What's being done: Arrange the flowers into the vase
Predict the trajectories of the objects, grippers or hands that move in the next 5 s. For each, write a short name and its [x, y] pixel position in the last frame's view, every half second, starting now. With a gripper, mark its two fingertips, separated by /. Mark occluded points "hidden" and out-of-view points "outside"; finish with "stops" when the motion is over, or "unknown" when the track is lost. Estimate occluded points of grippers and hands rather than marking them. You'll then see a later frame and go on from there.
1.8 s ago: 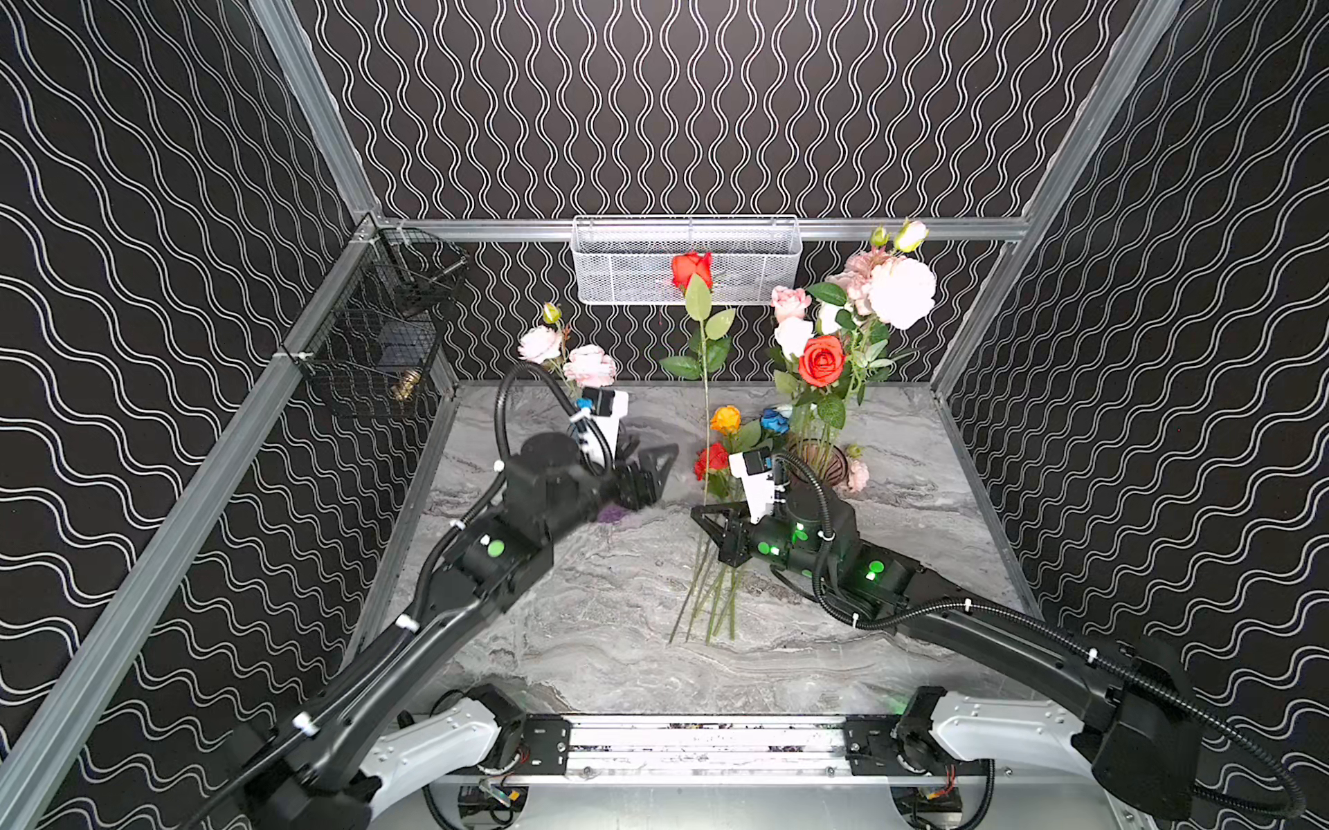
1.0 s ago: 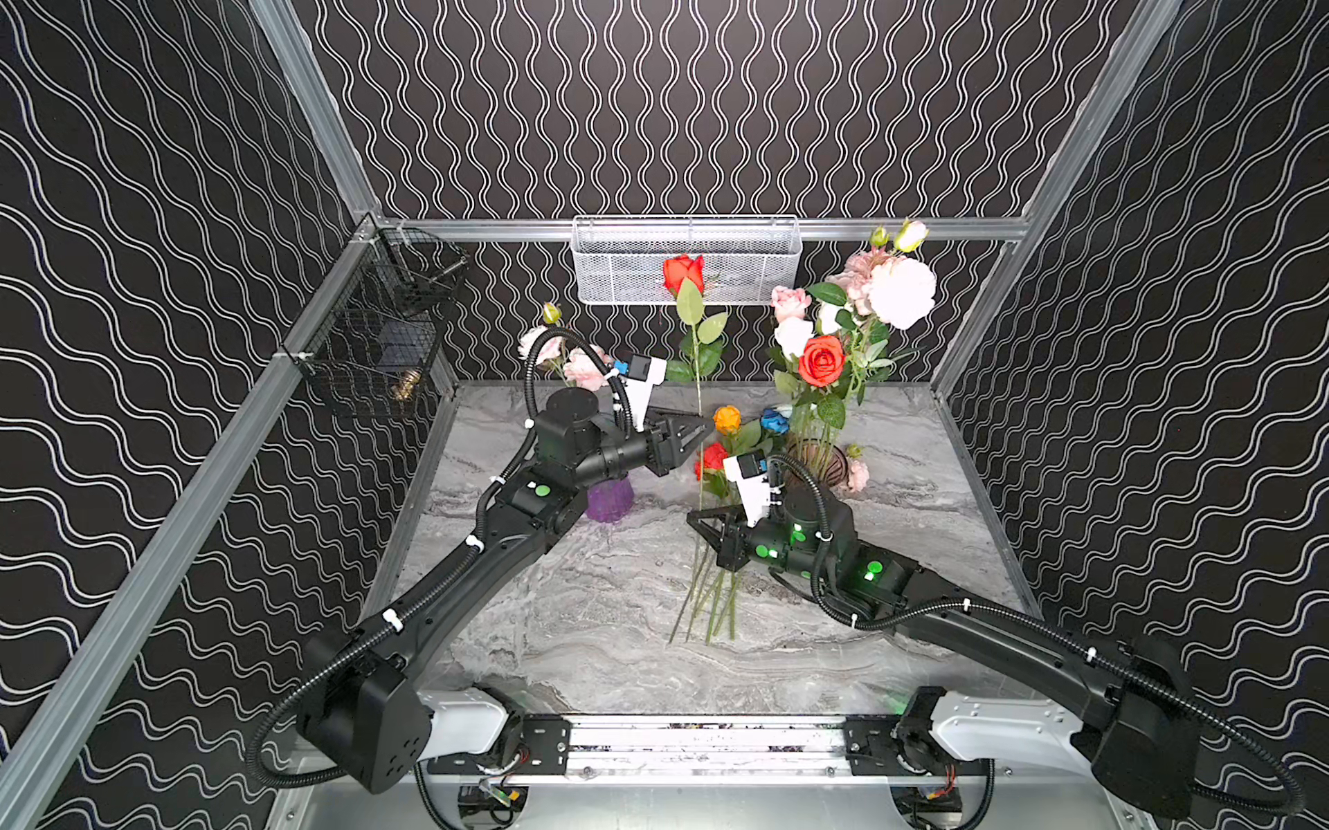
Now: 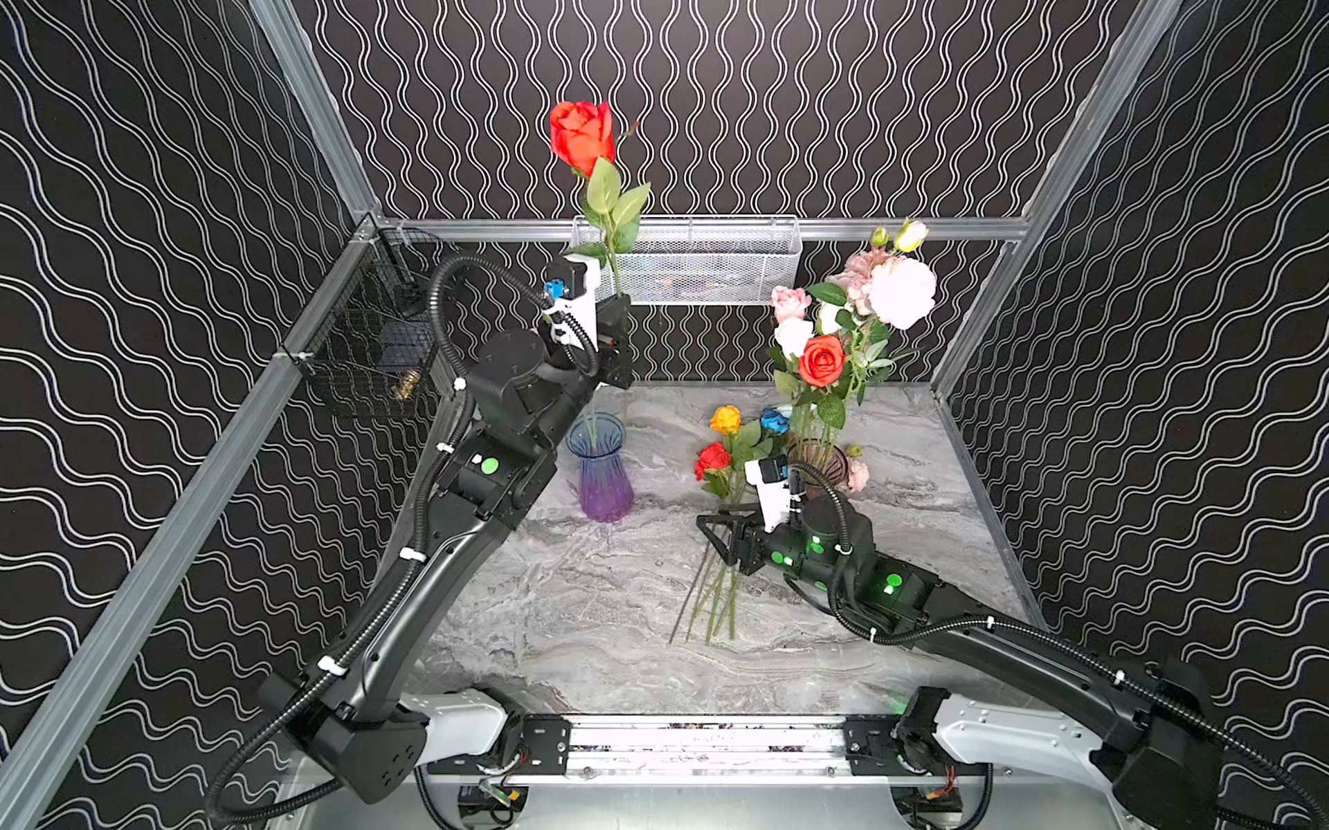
red rose: [608, 266] [570, 279] [555, 339] [538, 375] stops
yellow rose: [725, 508] [725, 508] [725, 508] [725, 508] [725, 508] [725, 508] [725, 508] [725, 508] [725, 508] [721, 503] [714, 482]
robot's left gripper: [622, 297]/[624, 298] [577, 292]/[579, 292] [551, 359]/[581, 356] [542, 380]/[601, 377] [537, 420]/[587, 420] [642, 498]/[656, 503] [728, 536]/[735, 538] [742, 513]/[754, 517] [722, 509]/[736, 513] [729, 507]/[730, 507] [717, 491]/[719, 491]
robot's right gripper: [699, 519]/[719, 508] [695, 521]/[715, 511] [692, 520]/[713, 510] [693, 520]/[714, 509] [693, 519]/[715, 508] [734, 513]/[736, 513] [788, 532]/[788, 532] [798, 540]/[799, 540] [794, 542]/[795, 542] [791, 539]/[791, 539] [787, 534]/[787, 534]

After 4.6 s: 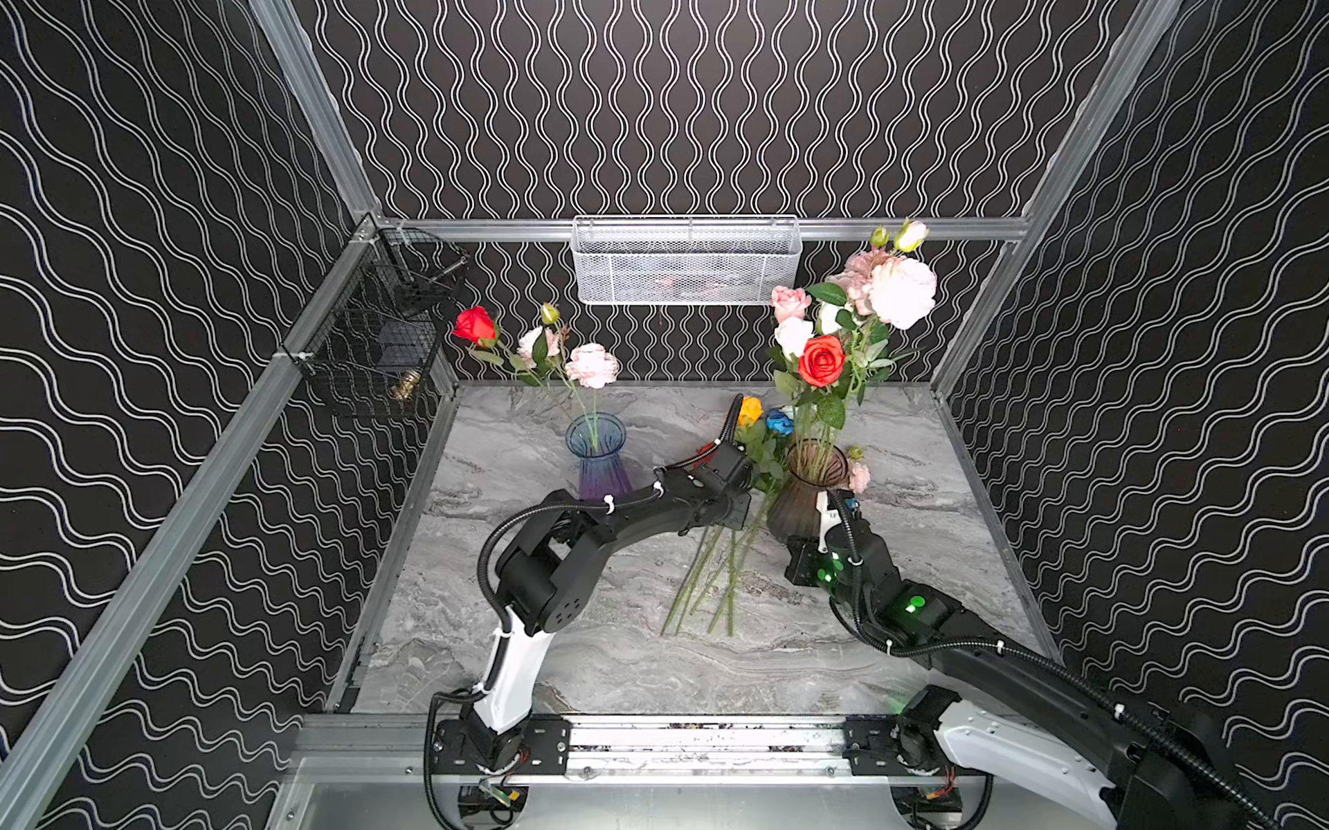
yellow rose: [721, 502] [712, 477] [679, 405] [646, 332] [613, 259] [576, 284] [568, 338] [561, 367] stops
robot's left gripper: [729, 504]/[730, 505] [712, 486]/[713, 486] [664, 436]/[665, 436] [658, 378]/[660, 378] [619, 305]/[621, 305] [583, 307]/[584, 308] [583, 373]/[586, 373] [568, 378]/[608, 380] [606, 418]/[649, 429] [672, 487]/[704, 500] [704, 512]/[730, 524]
robot's right gripper: [790, 538]/[790, 538] [785, 532]/[786, 532] [744, 527]/[756, 525] [729, 518]/[755, 508] [732, 515]/[759, 505] [734, 515]/[761, 505] [734, 517]/[761, 507] [732, 519]/[759, 509] [736, 515]/[763, 507] [750, 521]/[771, 519] [756, 520]/[777, 519]

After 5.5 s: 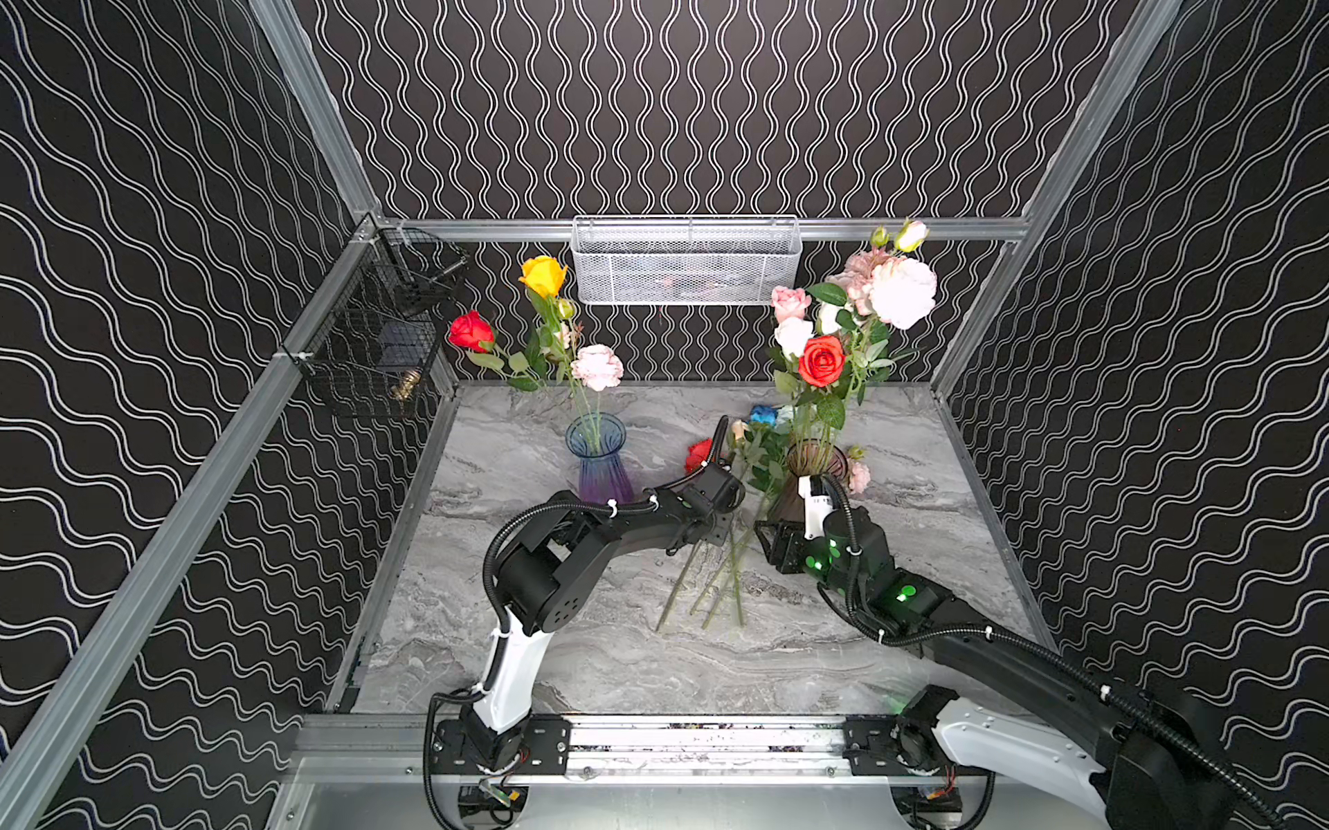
blue rose: [718, 506] [712, 518] [706, 527] [706, 527] [706, 521] [698, 483] [666, 393] [630, 223] [605, 252] [571, 306] [534, 371]
cream white rose: [706, 517] [705, 533] [704, 546] stops
robot's left gripper: [701, 513]/[717, 519] [703, 518]/[705, 519] [684, 526]/[709, 532] [696, 517]/[716, 523] [685, 562]/[686, 563] [683, 533]/[684, 533] [656, 494]/[657, 494] [630, 336]/[631, 336] [587, 319]/[588, 319] [580, 392]/[581, 392] [572, 411]/[596, 410]
robot's right gripper: [757, 523]/[779, 522] [757, 524]/[779, 523] [754, 524]/[776, 523] [755, 523]/[776, 522] [752, 524]/[774, 523] [752, 512]/[773, 511] [723, 495]/[744, 489] [713, 492]/[733, 484] [725, 491]/[746, 482] stops

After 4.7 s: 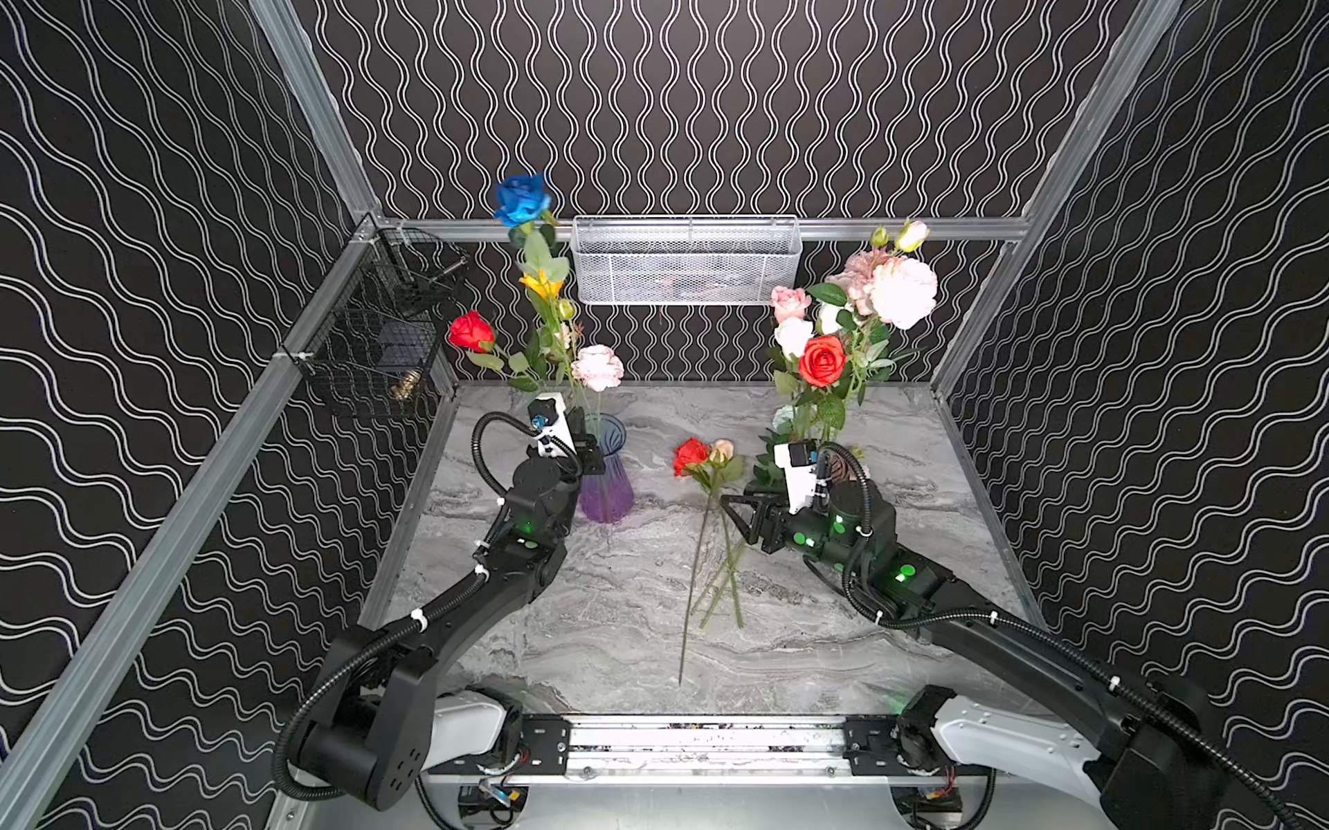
blue rose: [557, 328] [519, 400] stops
cream white rose: [704, 546] [704, 546] [704, 546] [704, 546] [704, 546] [704, 546] [696, 532] [675, 484] [664, 412] [657, 346] [650, 280]
robot's left gripper: [580, 410]/[581, 410] [575, 419]/[602, 419] [590, 414]/[626, 418] [660, 424]/[691, 441] [648, 463]/[680, 485] [613, 481]/[646, 509] [607, 482]/[640, 511] [574, 479]/[613, 504] [514, 477]/[558, 488] [482, 482]/[528, 480] [478, 484]/[523, 479]
robot's right gripper: [722, 499]/[744, 490] [725, 503]/[747, 493] [723, 504]/[745, 495] [720, 499]/[738, 495] [699, 515]/[722, 515] [687, 521]/[705, 523] [697, 517]/[698, 517] [671, 479]/[672, 478] [654, 431]/[655, 431] [649, 371]/[651, 370] [634, 316]/[635, 315]

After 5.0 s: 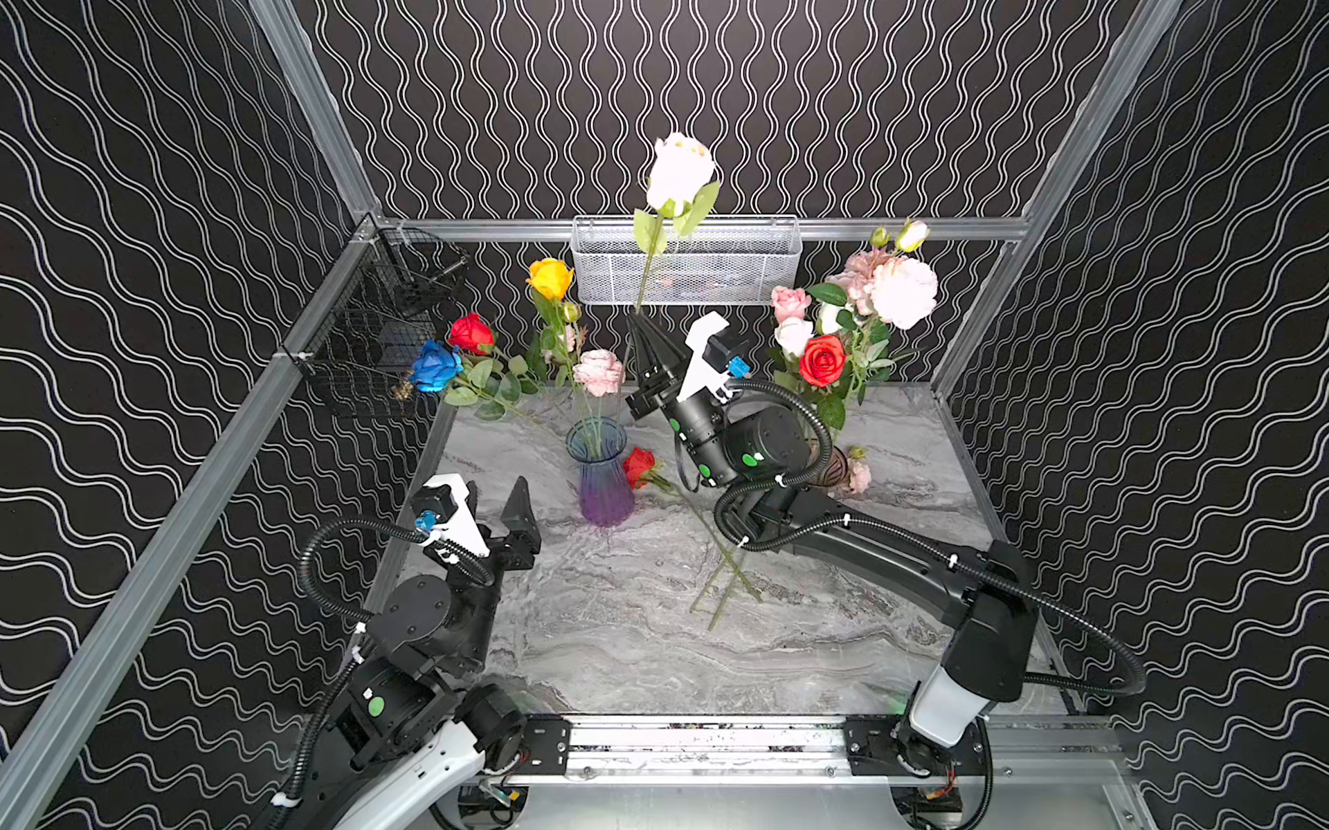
cream white rose: [650, 280] [605, 310] [584, 353] [575, 382] stops
orange-red rose: [689, 515] [689, 515] [689, 515] [689, 515] [689, 515] [689, 515] [689, 515] [687, 506] [672, 467] [651, 407] [629, 348]
robot's left gripper: [478, 484]/[523, 479] [473, 481]/[518, 473] [478, 479]/[522, 472] [483, 477]/[527, 470] [495, 476]/[538, 469] [494, 478]/[538, 470] [496, 478]/[539, 470] [492, 479]/[536, 471] [492, 479]/[535, 470] [498, 478]/[560, 469] [497, 479]/[559, 470]
robot's right gripper: [634, 316]/[635, 315] [597, 323]/[598, 323] [577, 388]/[599, 376] [605, 414]/[635, 396] [672, 464]/[696, 454] [670, 491]/[690, 481] [673, 503]/[691, 493] [684, 487]/[685, 486] [682, 458]/[683, 458] [670, 425]/[671, 424] [654, 350]/[655, 349]

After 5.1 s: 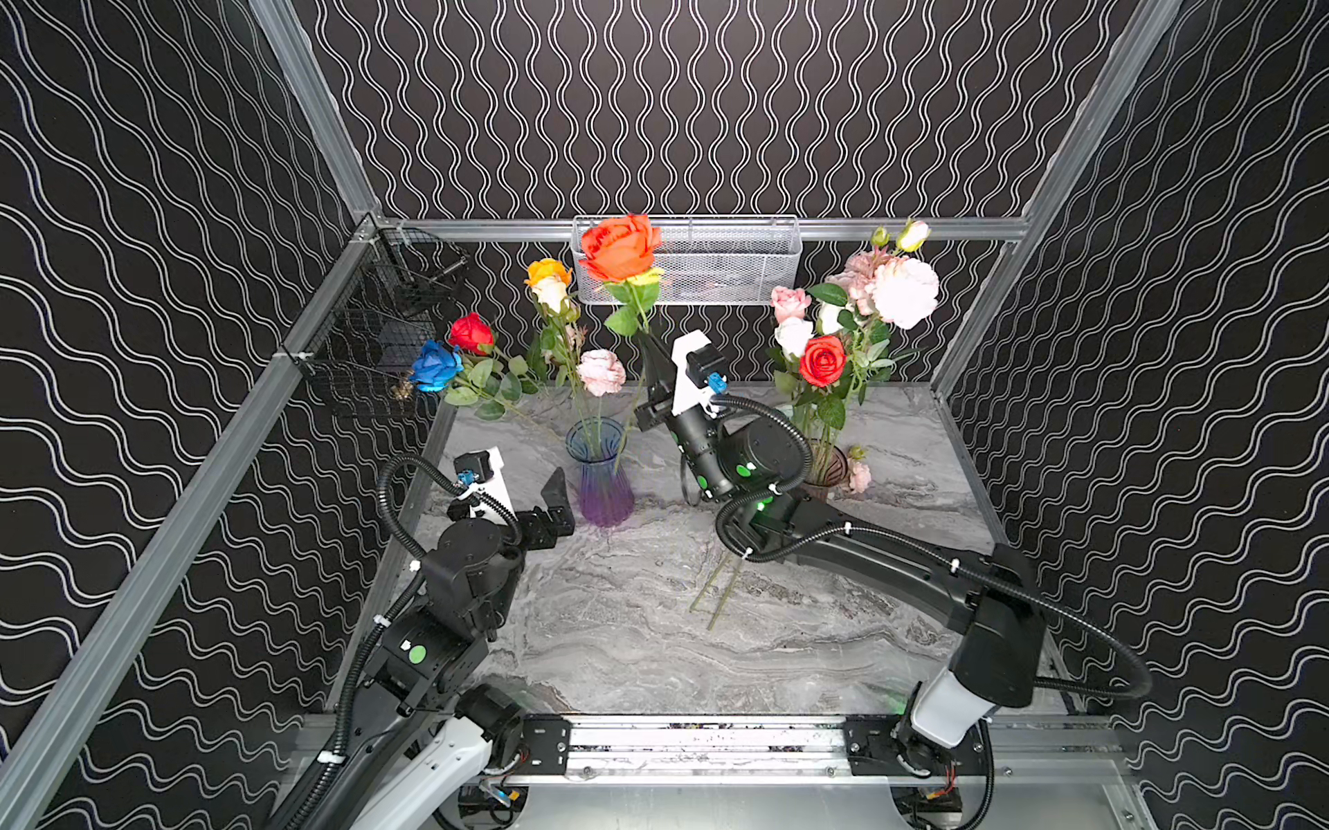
orange-red rose: [625, 336] [602, 371] [583, 400] [583, 406] [582, 412] stops
pale blue flower sprig: [756, 496] [756, 496] [756, 496] [756, 496] [756, 496] [756, 496] [756, 496] [756, 496] [749, 492] [716, 478] [685, 485]
pink flower sprig: [787, 523] [787, 523] [787, 523] [787, 523] [787, 523] [787, 523] [787, 523] [787, 523] [782, 521] [755, 515] [721, 516]
robot's left gripper: [497, 479]/[559, 470] [500, 480]/[561, 470] [498, 480]/[559, 470] [519, 473]/[569, 470] [578, 483]/[618, 488] [684, 559]/[721, 579] [708, 602]/[736, 619] [710, 593]/[742, 614] [705, 586]/[720, 595] [672, 596]/[674, 597] [649, 614]/[678, 619]
robot's right gripper: [645, 334]/[647, 333] [611, 323]/[613, 323] [585, 395]/[605, 379] [616, 406]/[648, 386] [696, 478]/[728, 461] [788, 519]/[820, 516] [821, 527]/[852, 530] stops

